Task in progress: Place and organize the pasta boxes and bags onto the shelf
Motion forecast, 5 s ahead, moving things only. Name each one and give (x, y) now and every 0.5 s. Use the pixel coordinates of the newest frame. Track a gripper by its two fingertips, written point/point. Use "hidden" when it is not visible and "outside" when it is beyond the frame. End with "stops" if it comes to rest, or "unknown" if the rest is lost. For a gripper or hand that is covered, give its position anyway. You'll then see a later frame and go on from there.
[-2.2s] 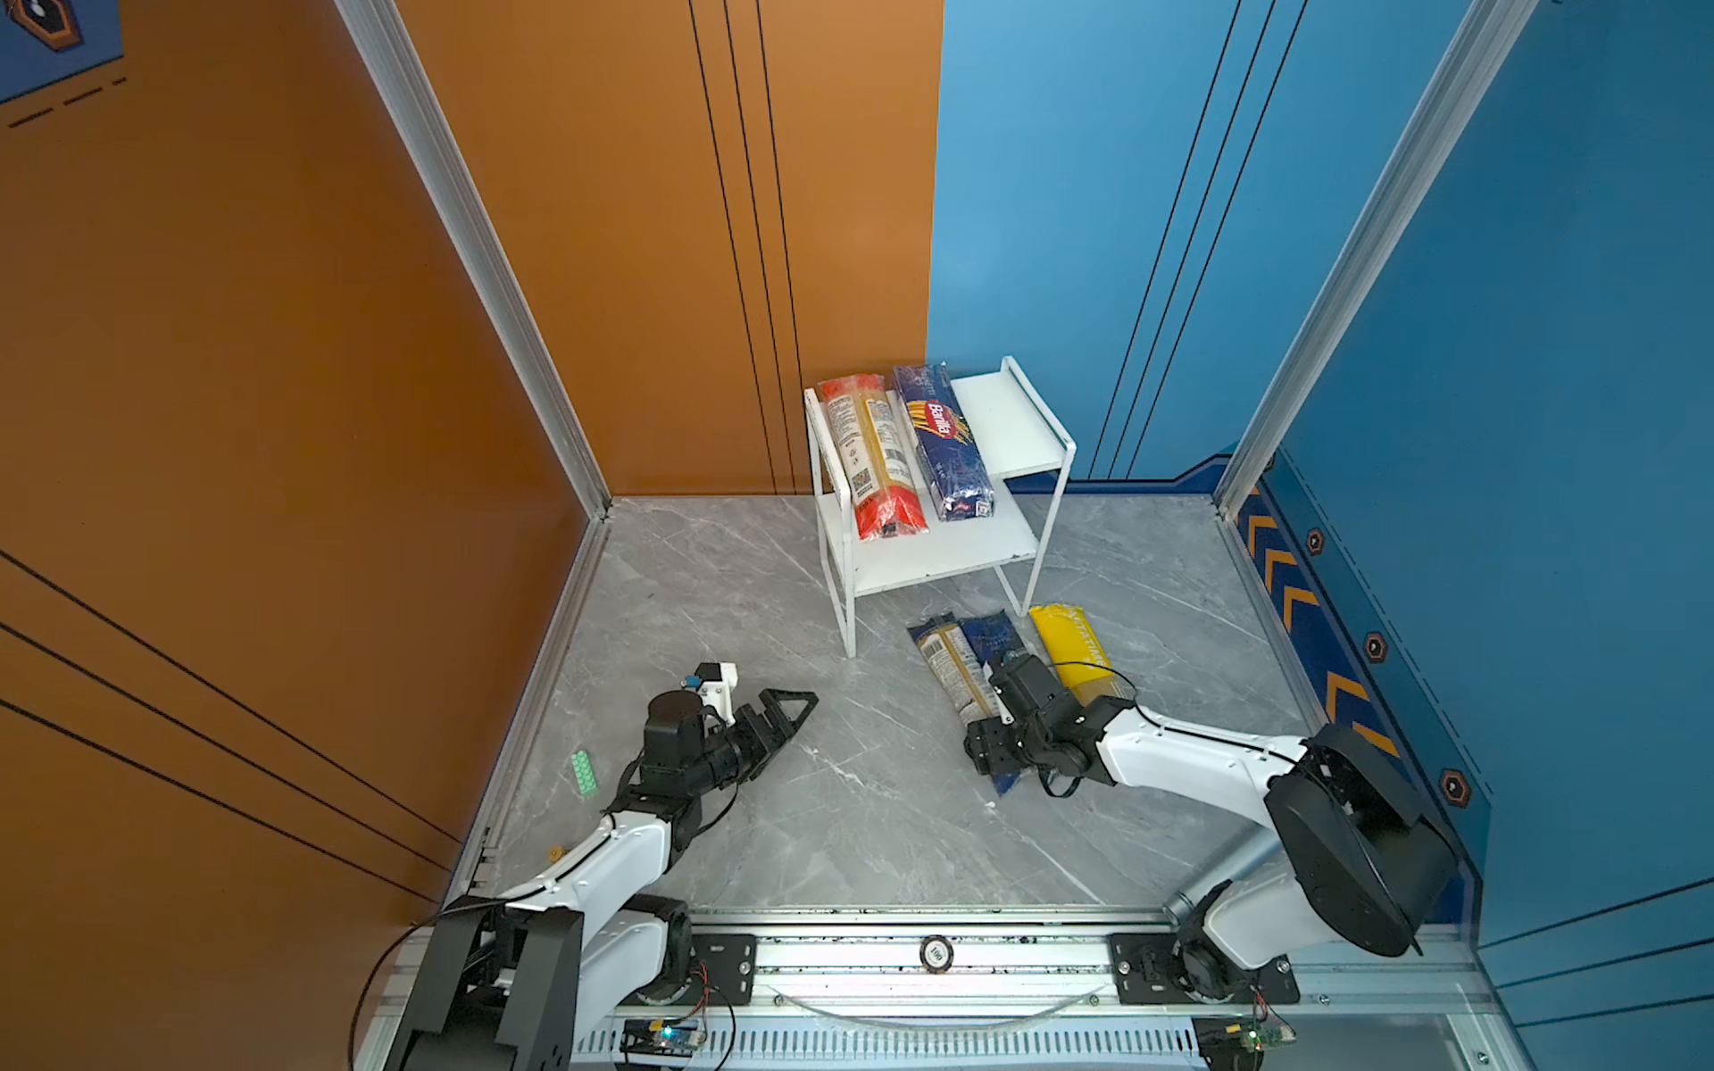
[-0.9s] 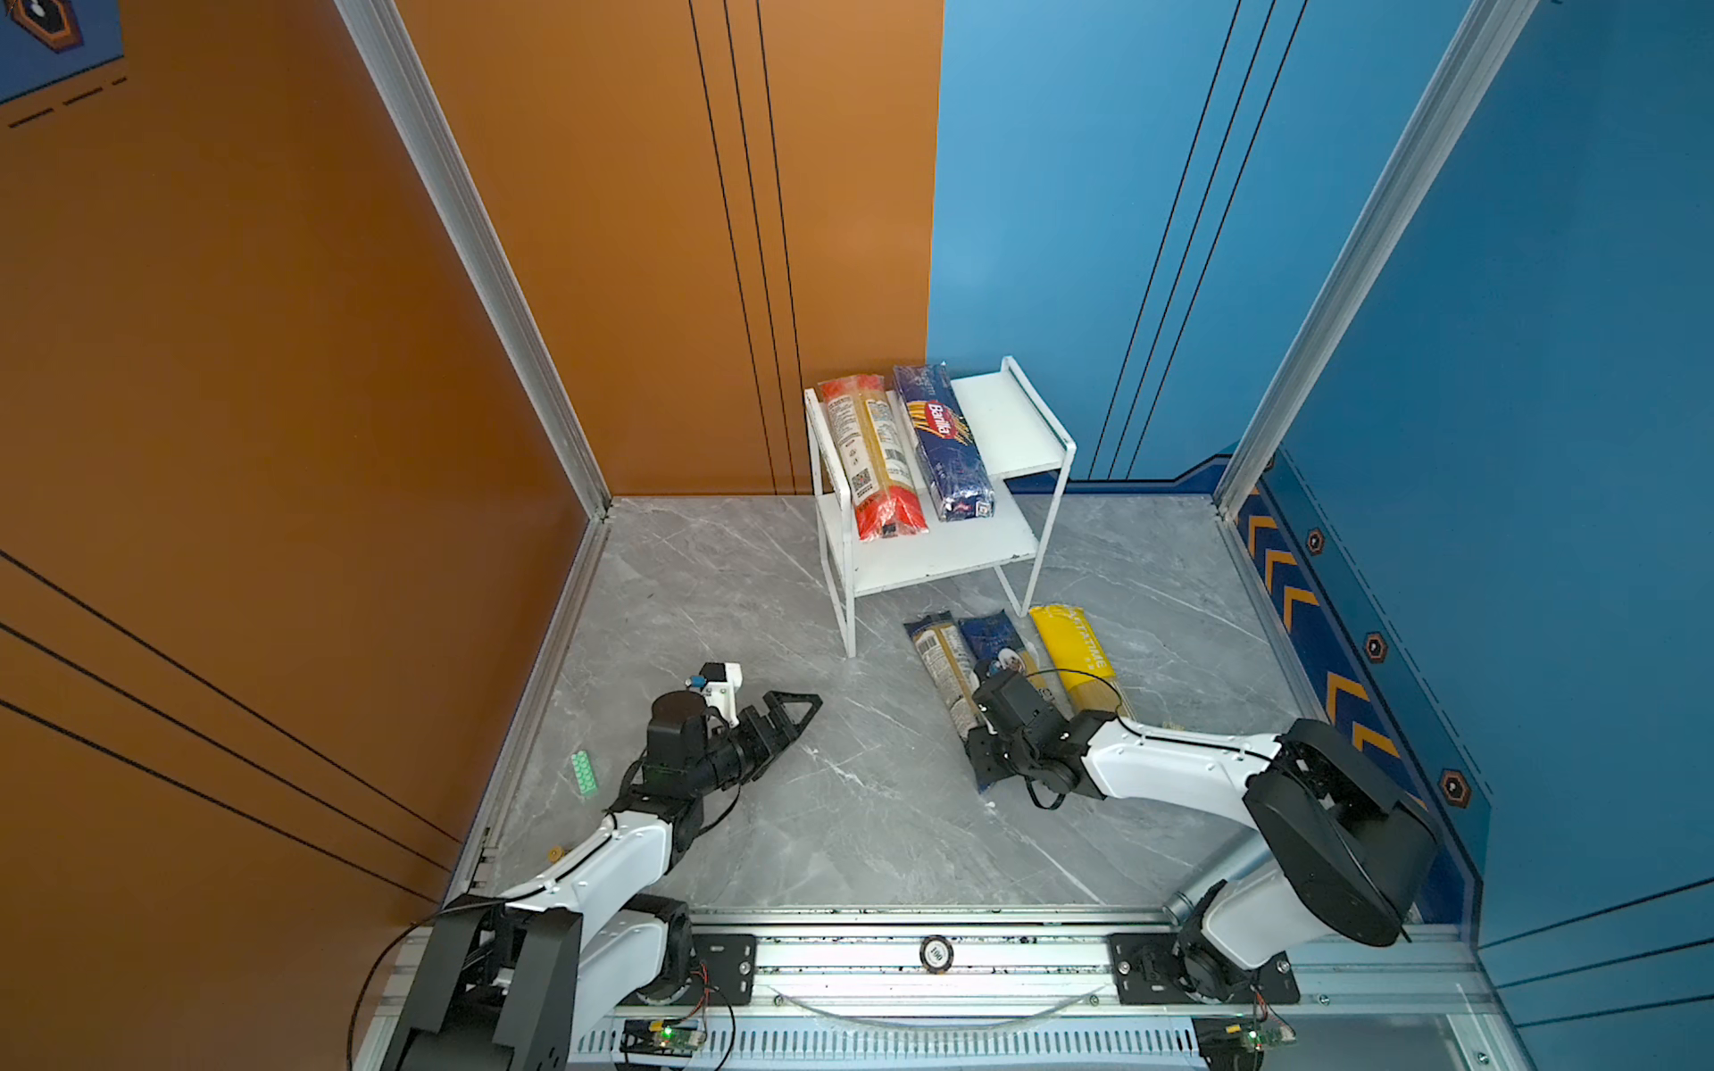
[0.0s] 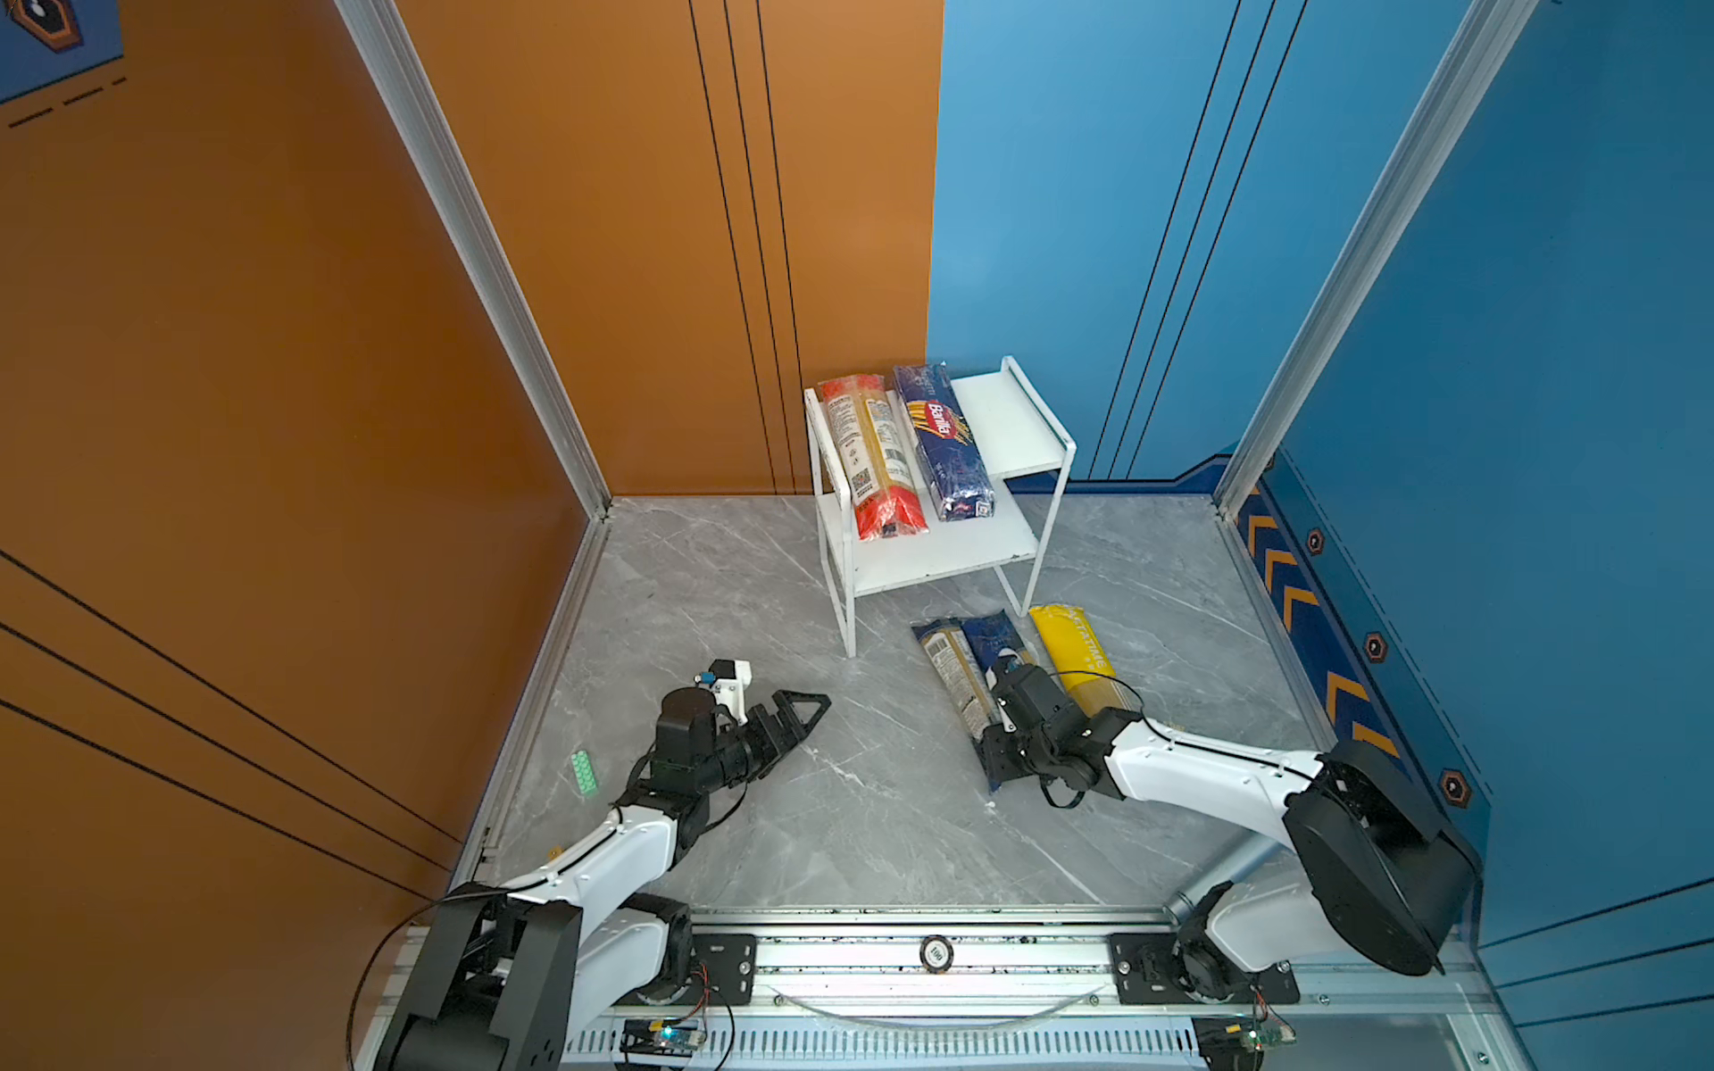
clear spaghetti bag with white label: (972, 704) (983, 715) (994, 710) (1020, 702) (1052, 682) (1091, 663) (1129, 619) (1153, 551) (1144, 496) (1108, 451) (1066, 404)
robot's right gripper: (985, 749)/(1002, 745) (999, 758)/(1015, 755) (1014, 752)/(1031, 749) (1038, 748)/(1055, 745) (1070, 734)/(1088, 731) (1108, 717)/(1129, 716) (1137, 681)/(1158, 680) (1172, 612)/(1195, 612) (1155, 560)/(1177, 559) (1122, 517)/(1143, 514) (1085, 476)/(1106, 474)

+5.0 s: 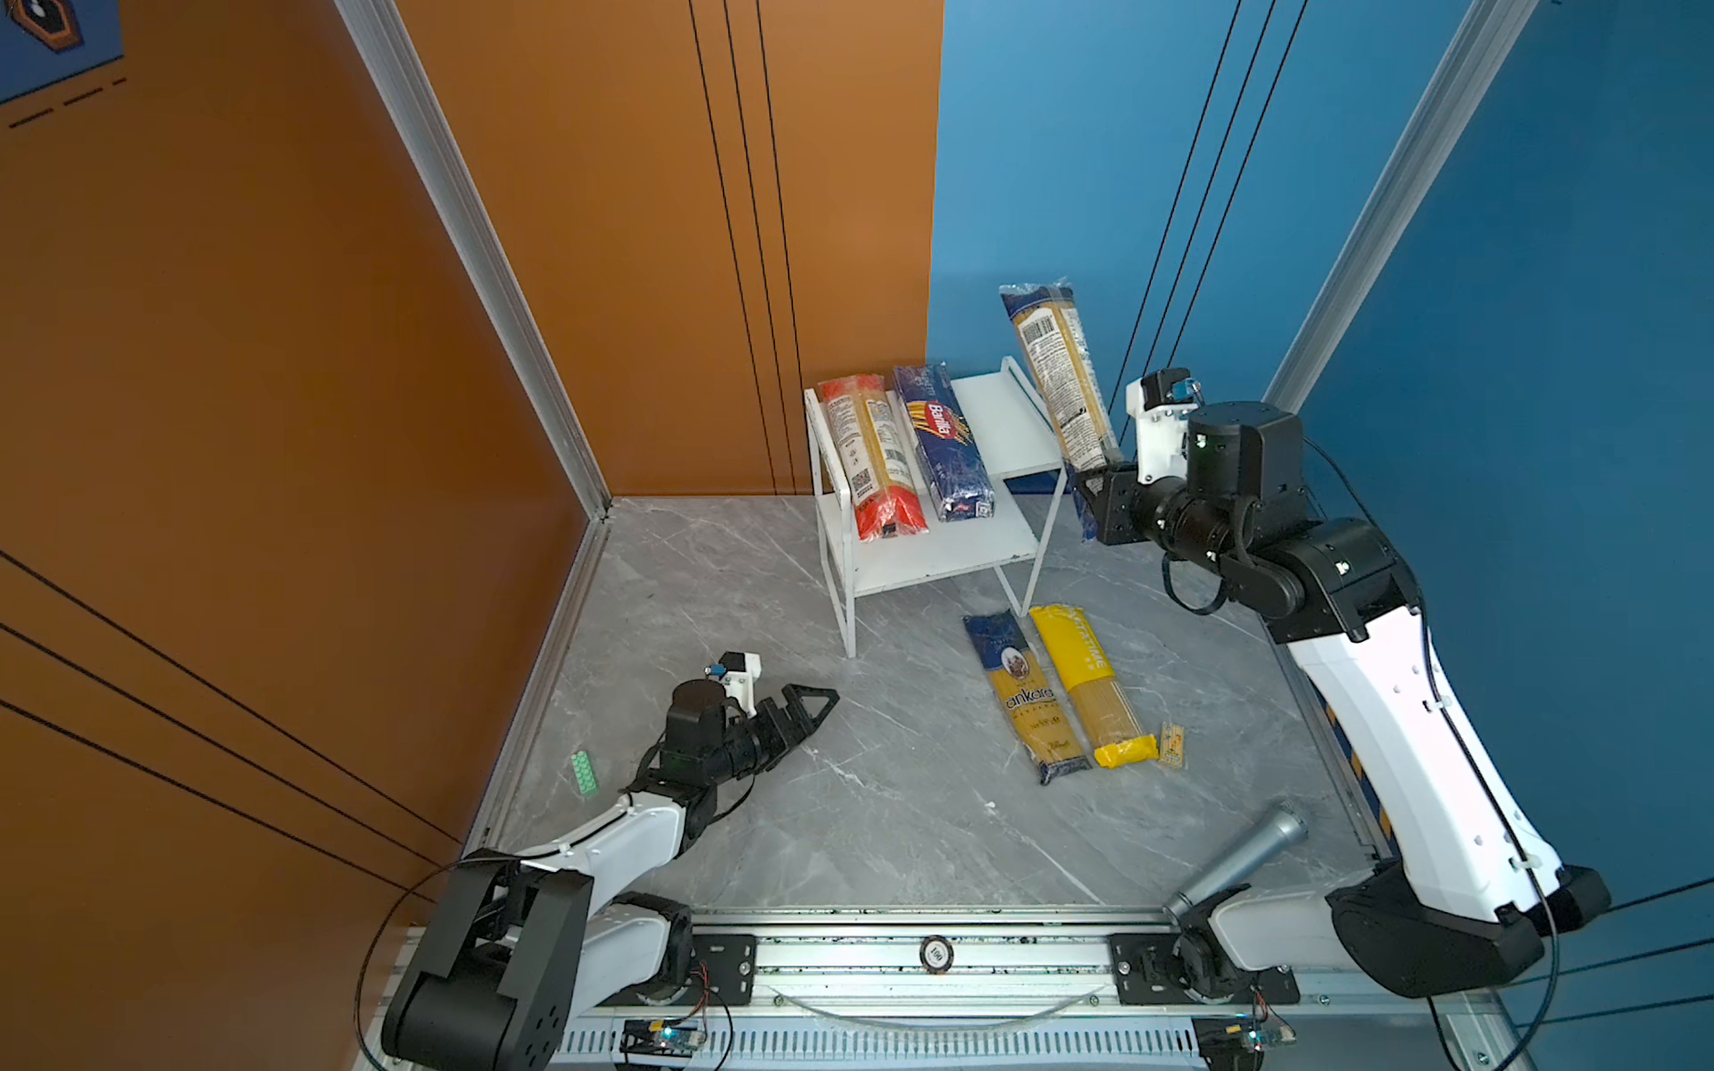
clear spaghetti bag with white label: (1066, 404) (1036, 415) (1026, 402) (1014, 404) (1011, 402) stops
robot's right gripper: (1086, 476)/(1106, 474) (1050, 479)/(1069, 477) (1042, 467)/(1061, 464) (1033, 468)/(1051, 466) (1028, 462)/(1046, 460) (1022, 467)/(1040, 465) (1016, 469)/(1033, 467) (1018, 467)/(1036, 465) stops

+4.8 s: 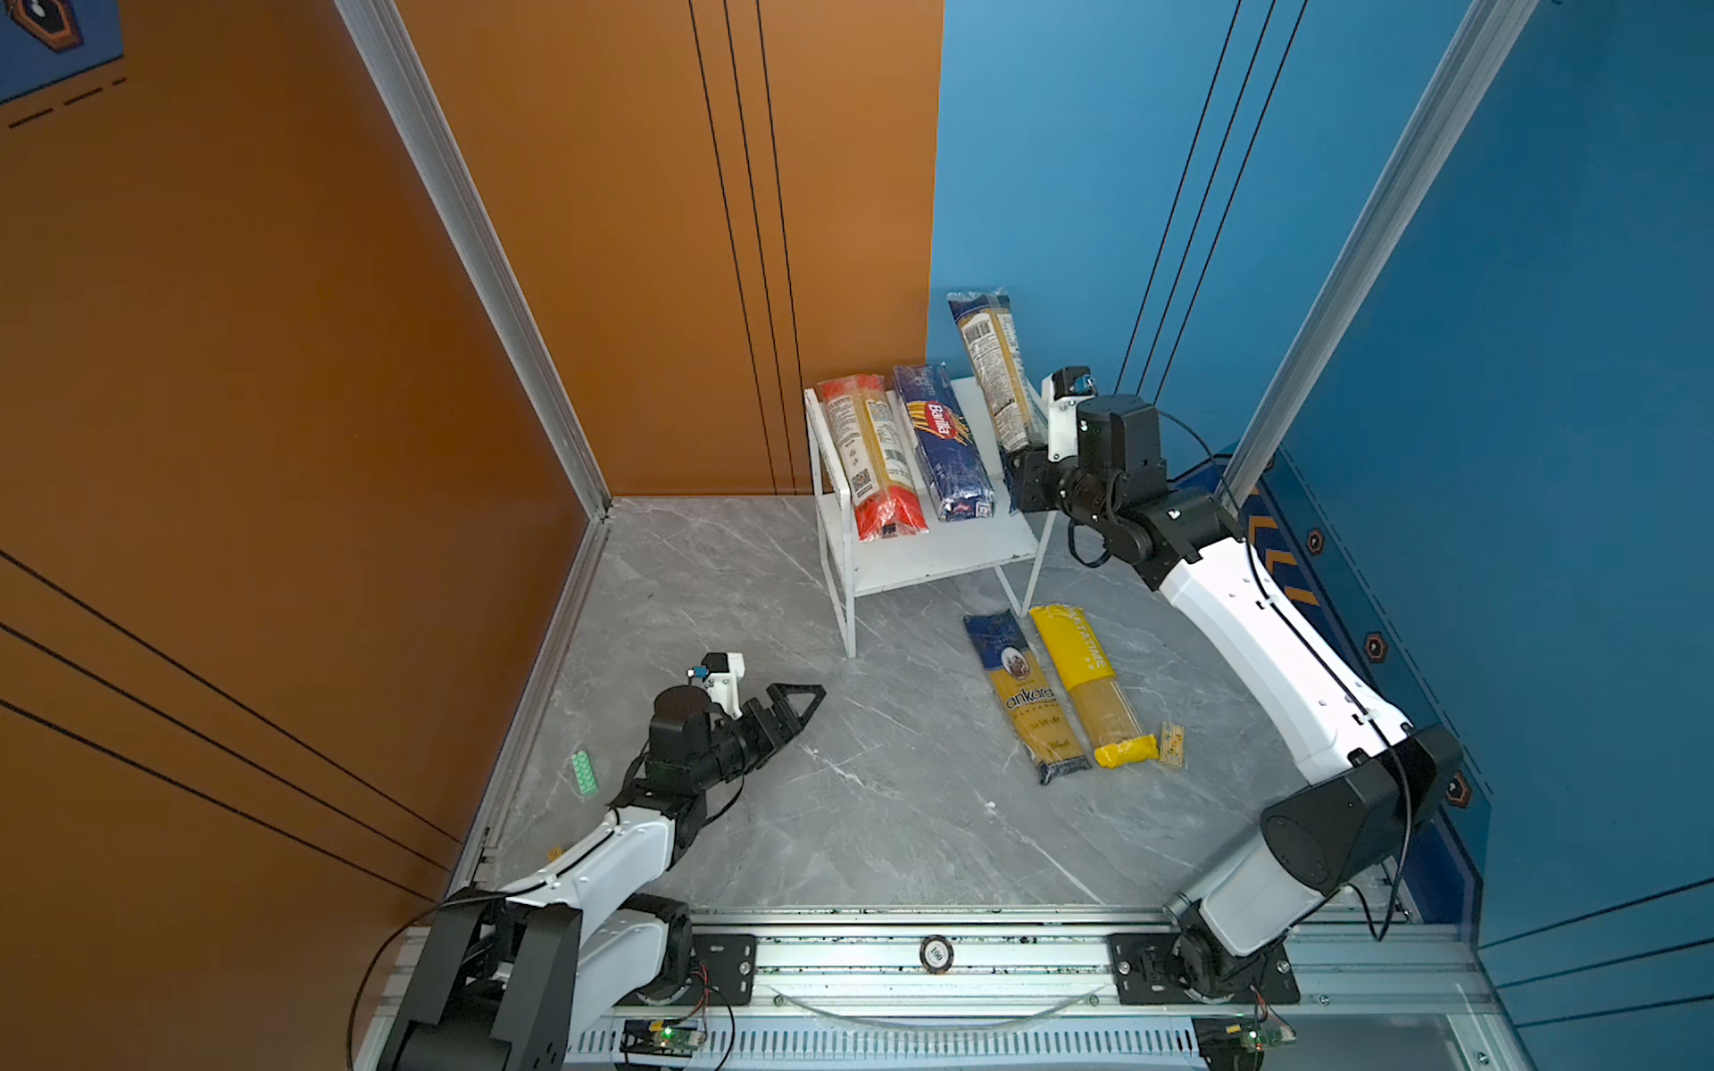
robot's right gripper: (1015, 455)/(1033, 454) (1015, 453)/(1032, 452) (1016, 453)/(1034, 452) (1015, 451)/(1034, 450) (1012, 449)/(1032, 448) (1013, 439)/(1034, 438) (1009, 429)/(1038, 428) (1008, 421)/(1040, 420) (1012, 424)/(1052, 421) (1047, 452)/(1096, 446) (1063, 585)/(1111, 581)

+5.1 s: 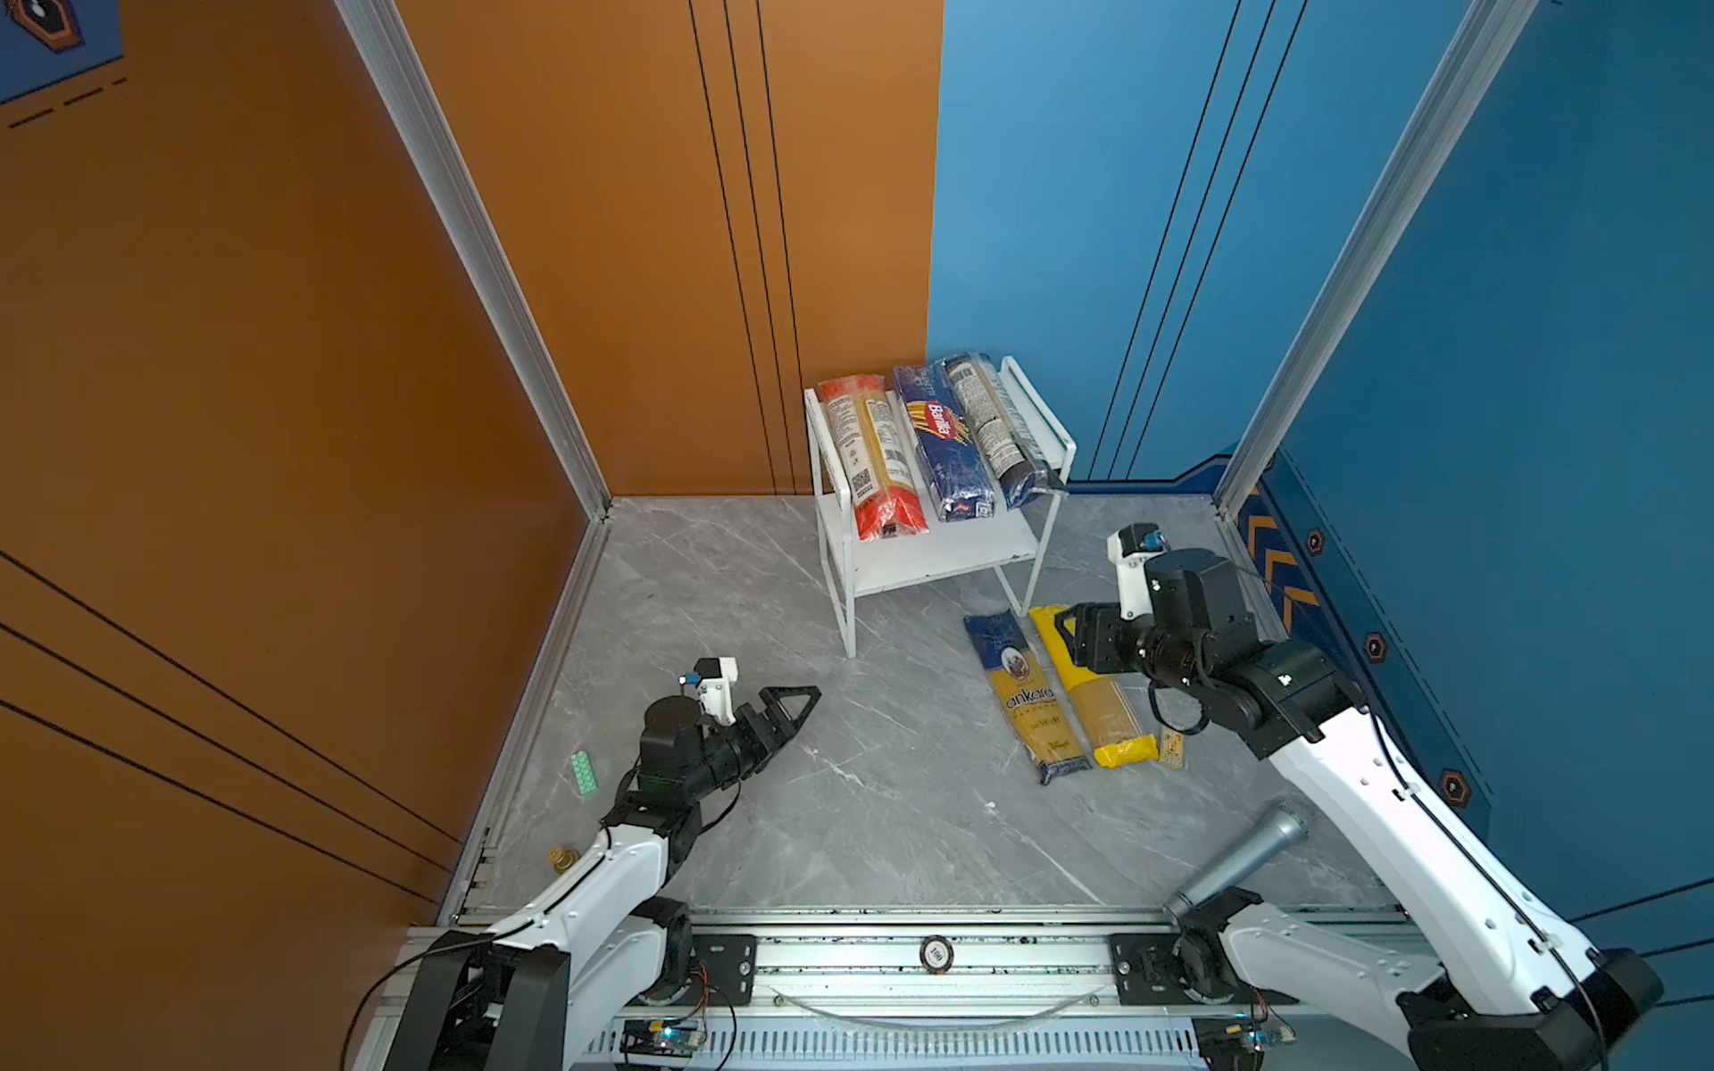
blue and gold spaghetti bag: (1026, 696) (1026, 696) (1026, 696) (1024, 696) (1014, 693) (1007, 691) (1007, 691) (1007, 691) (1007, 691) (977, 691) (979, 691)
robot's left gripper: (793, 721)/(818, 693) (814, 734)/(847, 710) (836, 738)/(879, 717) (853, 730)/(902, 714) (850, 728)/(900, 713) (846, 729)/(897, 714) (845, 729)/(896, 715) (840, 728)/(892, 715) (839, 729)/(890, 717) (836, 732)/(889, 722) (869, 731)/(928, 745)
robot's right gripper: (1061, 618)/(1110, 616) (1090, 719)/(1142, 726) (1097, 743)/(1149, 751) (1089, 745)/(1139, 751) (1054, 737)/(1102, 737) (1044, 733)/(1092, 733) (1040, 711)/(1089, 710) (1042, 702)/(1090, 698) (1034, 709)/(1079, 699) (1000, 714)/(1043, 701) (1027, 682)/(1076, 677)

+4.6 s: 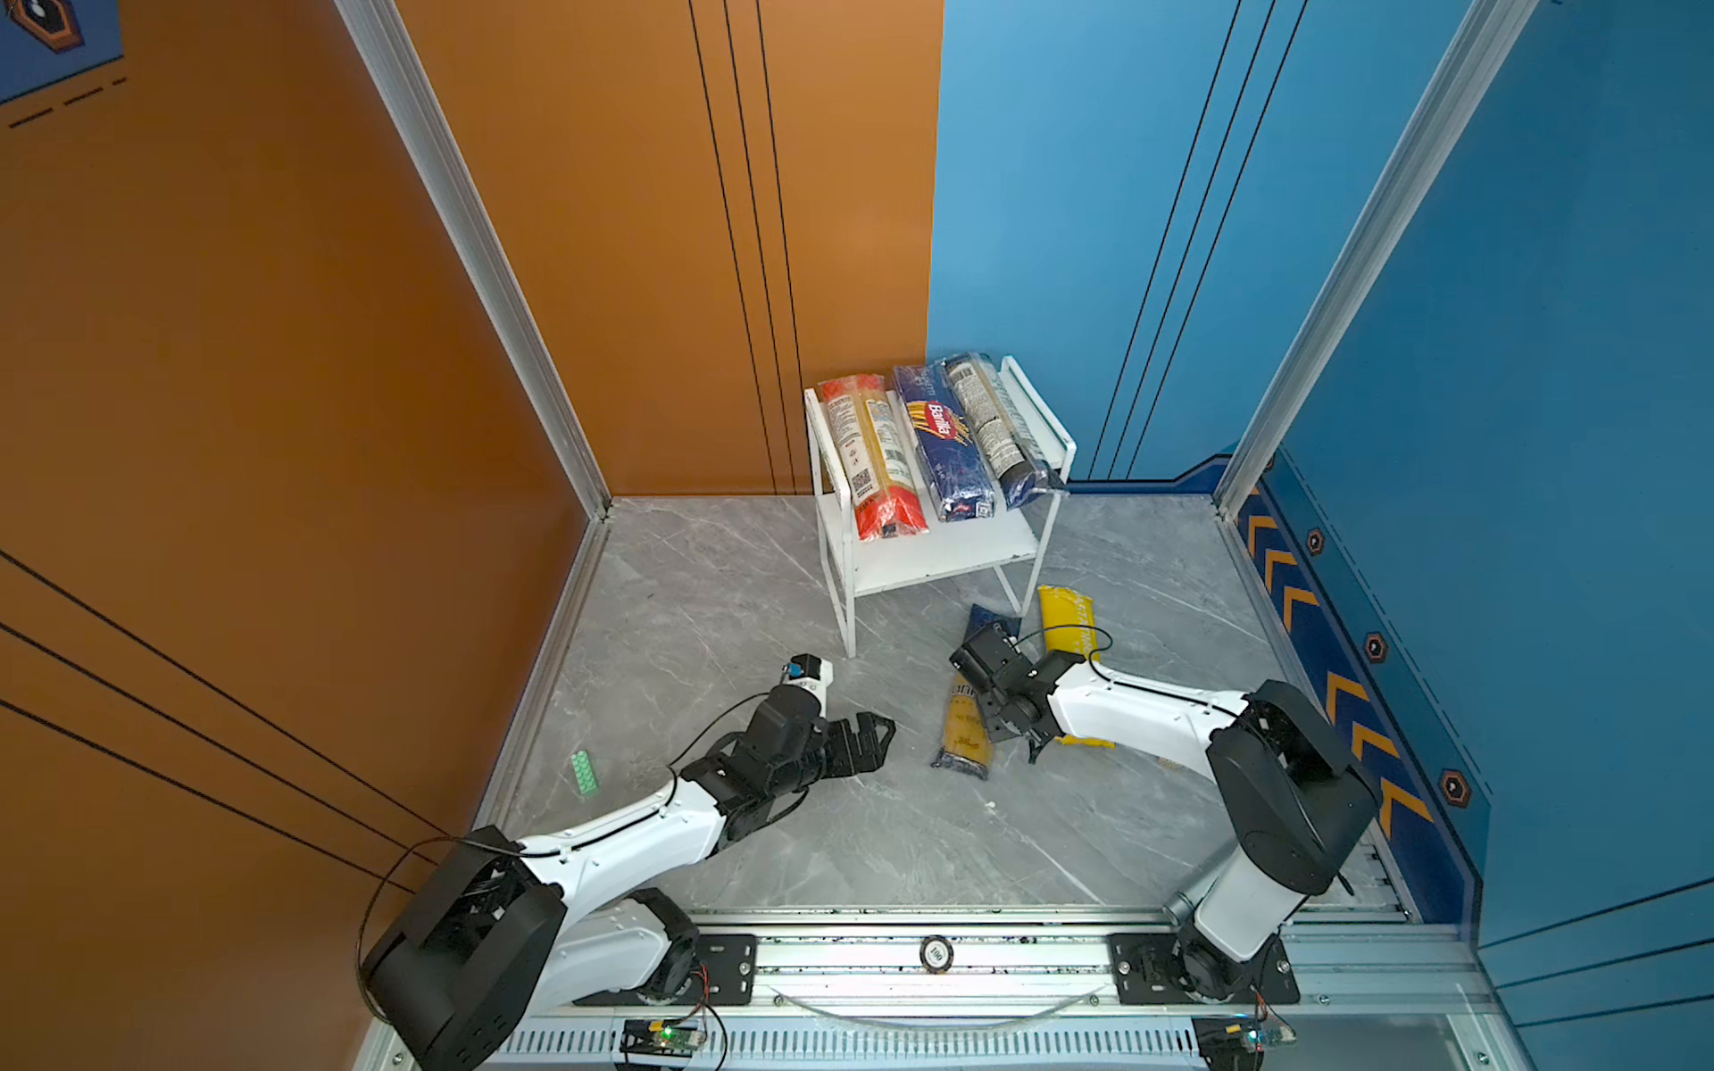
robot's left gripper: (839, 734)/(894, 727) (877, 731)/(937, 749) (894, 737)/(957, 765) (916, 734)/(979, 762) (935, 742)/(998, 772) (940, 744)/(1002, 774) (940, 735)/(1002, 758) (940, 731)/(1004, 753) (941, 733)/(996, 754) (950, 737)/(985, 750) (953, 737)/(983, 748)
robot's right gripper: (998, 714)/(1042, 701) (1040, 676)/(1090, 673) (1071, 691)/(1123, 692) (1077, 697)/(1129, 701) stops

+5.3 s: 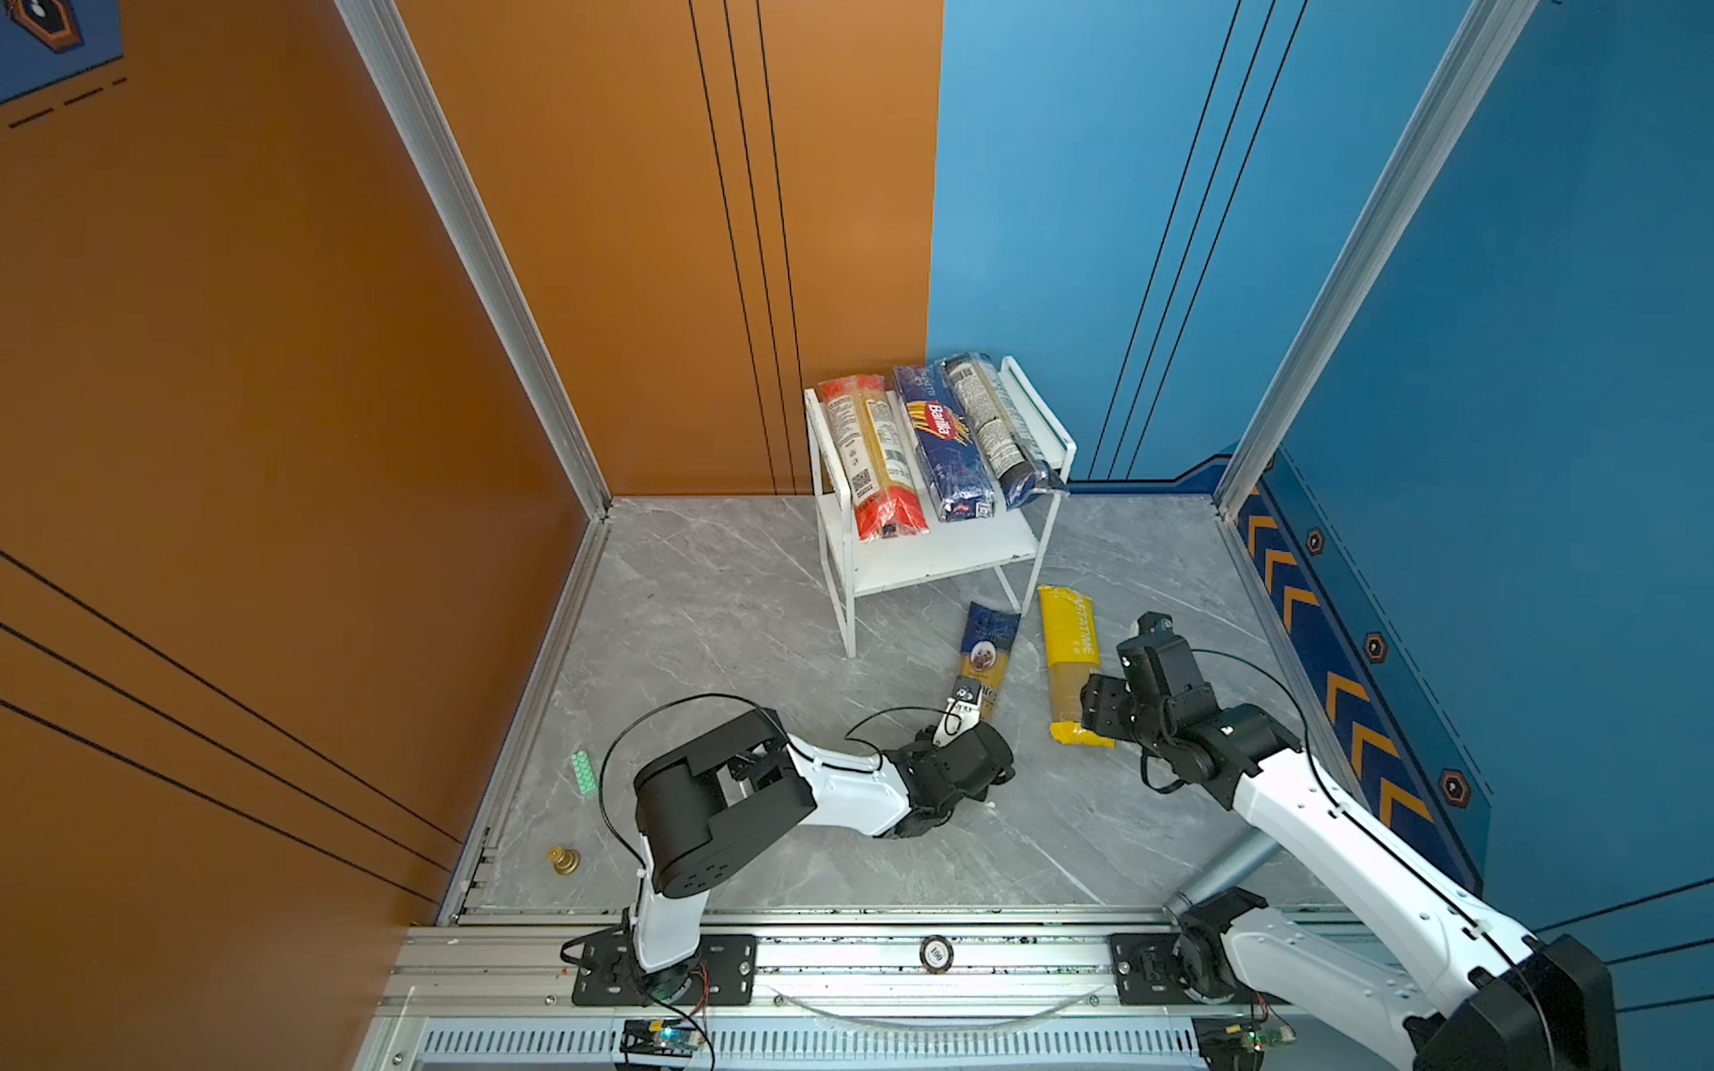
blue and gold spaghetti bag: (975, 688) (972, 691) (958, 698) (945, 706) (945, 702) (955, 681) (954, 647) (933, 615) (916, 604) (907, 598) (907, 574)
robot's left gripper: (952, 737)/(981, 746) (948, 740)/(977, 747) (935, 747)/(963, 754) (924, 763)/(952, 771) (921, 761)/(948, 770) (928, 746)/(957, 755) (933, 719)/(964, 727) (919, 679)/(950, 680) (910, 669)/(941, 669) (897, 657)/(927, 657) (892, 636)/(921, 634)

